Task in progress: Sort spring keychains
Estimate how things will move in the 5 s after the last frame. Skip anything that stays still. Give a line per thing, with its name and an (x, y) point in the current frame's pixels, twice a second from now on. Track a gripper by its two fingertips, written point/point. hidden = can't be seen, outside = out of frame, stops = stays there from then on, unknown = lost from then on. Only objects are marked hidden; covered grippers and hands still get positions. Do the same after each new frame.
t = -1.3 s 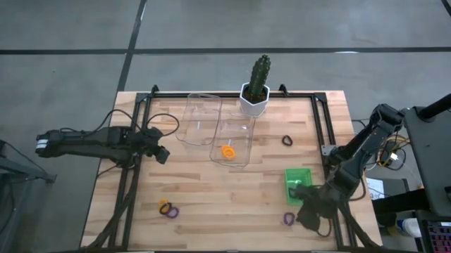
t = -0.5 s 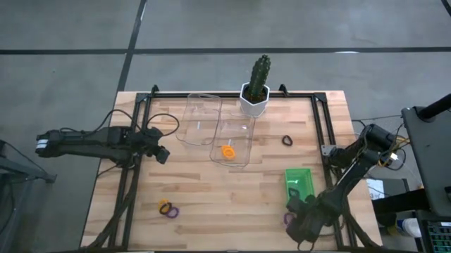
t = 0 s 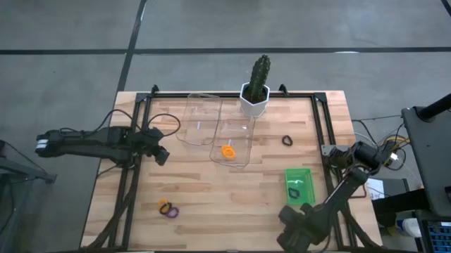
robot's right gripper: (289, 230)/(292, 226) (288, 227)/(292, 224) (288, 228)/(292, 224) (287, 231)/(291, 227) (285, 229)/(289, 226) (286, 230)/(289, 227) (285, 229)/(289, 224) (283, 228)/(289, 221) (282, 225)/(288, 218) (285, 223)/(286, 221) (275, 213)/(276, 213)

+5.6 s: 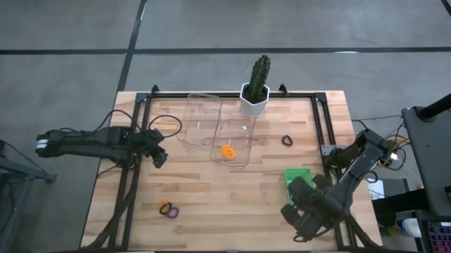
purple spring keychain: hidden (284, 195) (296, 199) hidden hidden hidden hidden (296, 195) stops
robot's left gripper: (165, 151)/(167, 155) (165, 151)/(167, 154) (165, 150)/(168, 153) (166, 150)/(169, 153) (166, 148)/(169, 152) (166, 148)/(169, 151) (167, 151)/(169, 155) (171, 148)/(173, 152) (178, 157)/(181, 161) (175, 177)/(179, 180) (176, 194)/(181, 197)
robot's right gripper: (296, 195)/(296, 195) (287, 202)/(287, 202) (299, 205)/(299, 205) (304, 186)/(304, 186) (299, 194)/(299, 194) (299, 196)/(301, 195) (297, 199)/(301, 196) (298, 171)/(301, 167) (309, 142)/(310, 139) (309, 142)/(309, 140) (320, 159)/(318, 157)

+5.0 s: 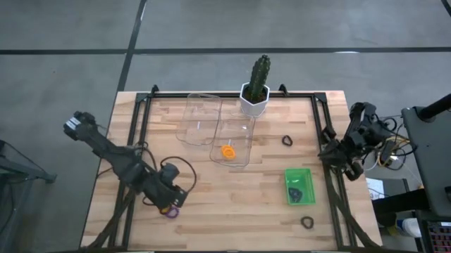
robot's left gripper: (176, 194)/(181, 197) (173, 208)/(178, 211) (173, 215)/(177, 218) stops
robot's right gripper: (320, 159)/(318, 157) (308, 169)/(307, 167) (306, 166)/(305, 165) (302, 169)/(301, 167) (297, 155)/(297, 154) (296, 156)/(296, 154) (296, 160)/(295, 159) (296, 152)/(296, 151) stops

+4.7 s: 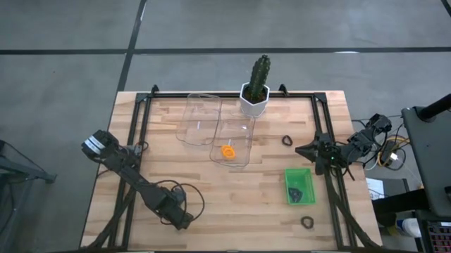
purple spring keychain: hidden hidden hidden hidden (214, 190) (256, 168) (267, 175) stops
robot's left gripper: (173, 217)/(177, 220) (174, 217)/(179, 220) (174, 216)/(177, 217) (181, 216)/(182, 216) (217, 190)/(218, 190) (256, 173)/(256, 173) (265, 179)/(265, 179) stops
robot's right gripper: (295, 151)/(295, 150) (295, 150)/(295, 148) (295, 149)/(296, 148) (295, 148)/(296, 146) (295, 149)/(296, 148) (295, 149)/(295, 148) (296, 148)/(296, 146) (297, 151)/(297, 149) (283, 168)/(283, 166) (277, 171)/(276, 163) (269, 170)/(268, 161)

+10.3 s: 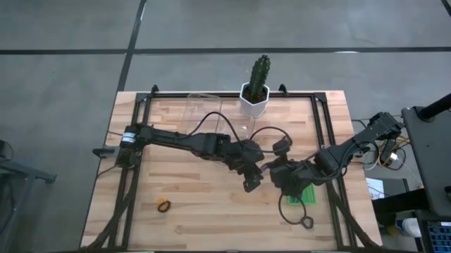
purple spring keychain: (264, 168) hidden hidden hidden hidden hidden (297, 183) stops
robot's left gripper: (261, 172)/(263, 177) (244, 144)/(247, 150) (214, 143)/(217, 149) (202, 153)/(203, 158) stops
robot's right gripper: (267, 165)/(267, 165) (279, 166)/(278, 166) (295, 177)/(295, 177) (301, 183)/(301, 183) (301, 188)/(301, 187) (299, 192)/(301, 186) (293, 160)/(295, 155) (289, 138)/(291, 134) (286, 135)/(290, 132) (288, 139)/(292, 136) (289, 136)/(294, 134)

